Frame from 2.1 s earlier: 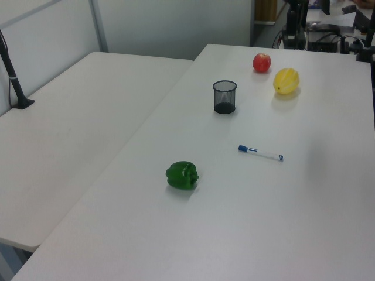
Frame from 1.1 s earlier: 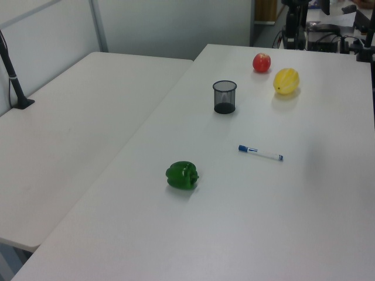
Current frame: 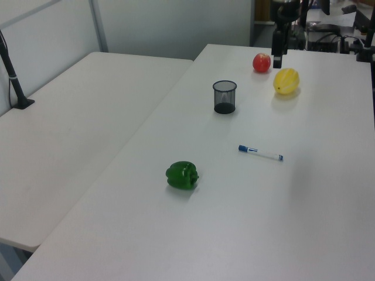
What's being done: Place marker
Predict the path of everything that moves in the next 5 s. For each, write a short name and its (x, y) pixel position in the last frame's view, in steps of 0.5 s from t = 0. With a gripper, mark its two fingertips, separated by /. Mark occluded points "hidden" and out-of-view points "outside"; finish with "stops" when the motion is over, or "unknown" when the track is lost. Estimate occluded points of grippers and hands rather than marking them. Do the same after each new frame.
white marker with blue cap: (261, 153) (261, 153) (261, 153) (261, 153) (261, 153) (261, 153) (261, 153) (261, 153) (260, 148) (263, 113) (274, 74)
gripper: (283, 54)/(277, 67) (267, 87)/(260, 100) (264, 113)/(256, 127) (258, 125)/(250, 140) (254, 134)/(245, 149) (252, 142)/(246, 152) (251, 147)/(247, 153) (250, 149)/(248, 153) (248, 149)/(247, 151) (251, 111)/(249, 114) (261, 72)/(259, 75)

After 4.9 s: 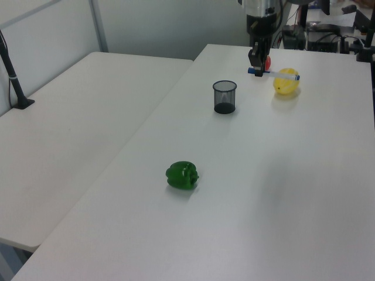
white marker with blue cap: (274, 74) (275, 69) (275, 54) (249, 43) (230, 51) (216, 63) (216, 70) (221, 79) (222, 89) (224, 91) (224, 91)
gripper: (260, 73)/(258, 76) (262, 68)/(260, 71) (262, 52)/(261, 54) (240, 37)/(238, 39) (222, 43)/(220, 45) (209, 55)/(207, 57) (211, 62)/(209, 64) (214, 69)/(212, 71) (219, 65)/(211, 73) stops

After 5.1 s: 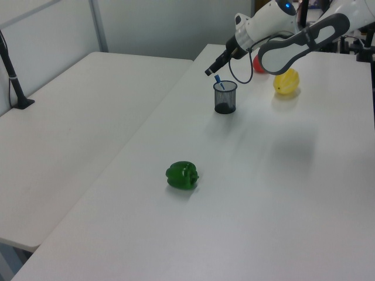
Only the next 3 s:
gripper: (218, 63)/(207, 73) (207, 65)/(198, 77) (208, 68)/(199, 80) (222, 66)/(214, 79) (251, 59)/(246, 72) (280, 46)/(275, 59) (286, 45)/(281, 58)

